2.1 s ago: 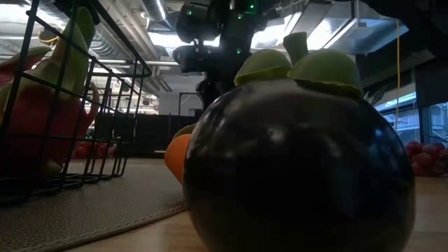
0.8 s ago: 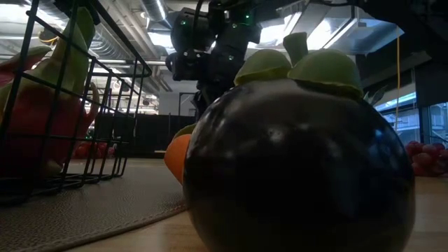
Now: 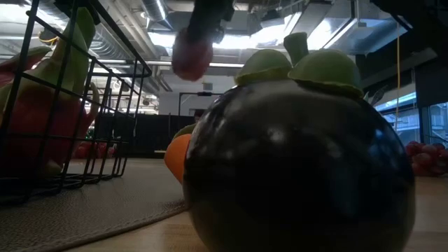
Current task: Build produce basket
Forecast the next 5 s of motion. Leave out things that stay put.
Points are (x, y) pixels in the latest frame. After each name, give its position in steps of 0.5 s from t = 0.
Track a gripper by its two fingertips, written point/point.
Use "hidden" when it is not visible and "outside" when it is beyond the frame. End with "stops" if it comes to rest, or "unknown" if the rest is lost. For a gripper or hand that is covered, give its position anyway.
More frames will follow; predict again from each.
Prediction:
round red fruit: (192, 55) (146, 12) (115, 2) (120, 30) (125, 58) (99, 56) (51, 36) (18, 45) (17, 66) (17, 71) (17, 75)
pink and green dragon fruit: (43, 111) (43, 111) (43, 111) (53, 112) (63, 113) (66, 113) stops
robot's left gripper: (101, 23)/(98, 19) (98, 21)/(95, 17) outside outside outside outside outside stops
robot's right gripper: (189, 41)/(189, 54) outside/(148, 8) outside (112, 21)/(125, 45) (117, 42)/(128, 60) outside/(109, 19) outside/(57, 4) outside/(21, 48) outside/(19, 49) outside/(25, 54) (1, 35)/(31, 56)

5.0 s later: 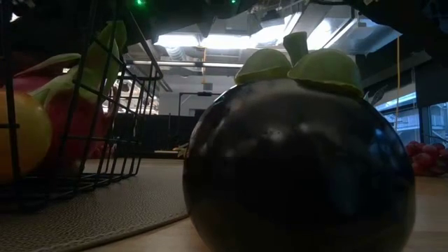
robot's left gripper: outside outside outside outside (8, 5)/outside (21, 8)/outside (33, 1)/outside (83, 12)/(80, 6) (105, 32)/(106, 29) (98, 34)/(99, 30) (93, 36)/(92, 32)
robot's right gripper: (1, 35)/(31, 56) (2, 38)/(34, 59) outside/(32, 57) outside/(63, 23) outside/(139, 11) (242, 32)/(242, 32) (252, 32)/(252, 32) (289, 26)/(289, 26) (328, 28)/(328, 28) (327, 10)/(327, 10) (306, 1)/(300, 13)

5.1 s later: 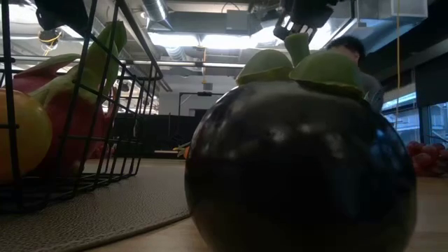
dark purple mangosteen: (300, 162) (300, 162) (300, 162) (300, 162) (309, 162) (313, 155) (291, 125) (263, 27) hidden (62, 4) (13, 24)
robot's left gripper: (93, 36)/(92, 32) (92, 37)/(91, 32) (90, 38)/(89, 34) (89, 38)/(88, 34) (89, 38)/(88, 34) (89, 38)/(88, 34) (89, 38)/(88, 34) (88, 39)/(87, 35) (86, 37)/(84, 33) (80, 27)/(78, 22) (80, 24)/(79, 19)
robot's right gripper: (307, 2)/(298, 19) (310, 14)/(289, 36) outside/(270, 18) outside/(284, 32) outside/(277, 31) (312, 48)/(276, 66) (256, 49)/(254, 51) outside outside outside outside

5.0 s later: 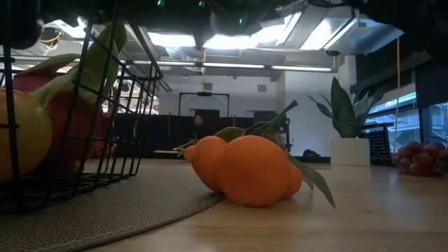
orange cluster with long leaves: (251, 165) (251, 165) (251, 165) (251, 165) (251, 165) (251, 165) (251, 165) (251, 164) (252, 163) (254, 162) (265, 162)
robot's left gripper: (80, 24)/(79, 19) (80, 24)/(79, 19) (80, 25)/(79, 19) (77, 31)/(76, 26) (76, 38)/(76, 34) stops
robot's right gripper: outside outside outside outside outside outside outside outside (284, 25)/(272, 41) (278, 82)/(265, 94) (284, 123)/(270, 132)

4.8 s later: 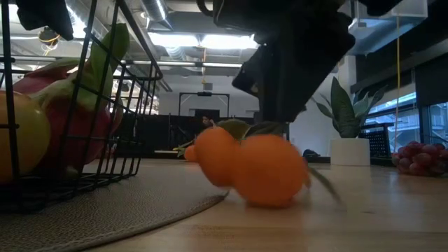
orange cluster with long leaves: (255, 162) (261, 158) (239, 57) (167, 1) (78, 17) (56, 34) (52, 37) (43, 55) (38, 67) stops
robot's left gripper: (74, 38)/(74, 34) (74, 38)/(74, 34) (74, 38)/(74, 34) (74, 38)/(74, 34) (73, 39)/(73, 35) (72, 41)/(72, 37) (72, 41)/(71, 37) (72, 42)/(71, 38) (74, 42)/(74, 38) (94, 45)/(97, 42) (100, 57)/(104, 56)
robot's right gripper: (287, 116)/(273, 125) (277, 127)/(270, 130) (259, 39)/(258, 39) outside outside (100, 10)/(100, 10) (105, 3)/(98, 15) outside (156, 10)/(153, 17) (184, 62)/(184, 66) (190, 102)/(194, 105)

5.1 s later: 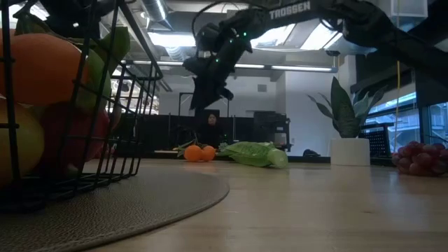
orange cluster with stem: (197, 152) (197, 152) (197, 152) (197, 152) (198, 151) (201, 150) (203, 139) (185, 84) (141, 37) (118, 49) (113, 81)
robot's left gripper: (99, 59)/(103, 58) (95, 65)/(100, 64) (94, 67)/(98, 66) (94, 67)/(98, 66) (94, 67)/(98, 66) (94, 67)/(98, 66) (94, 67)/(98, 66) (91, 71)/(94, 70) stops
robot's right gripper: (191, 107)/(195, 110) (188, 115)/(192, 118) (190, 119)/(194, 121) (192, 126)/(196, 128) (191, 136)/(194, 138) (193, 139)/(194, 139) (196, 125)/(196, 125) (181, 54)/(181, 54) outside (117, 13)/(117, 13) (125, 37)/(123, 39)

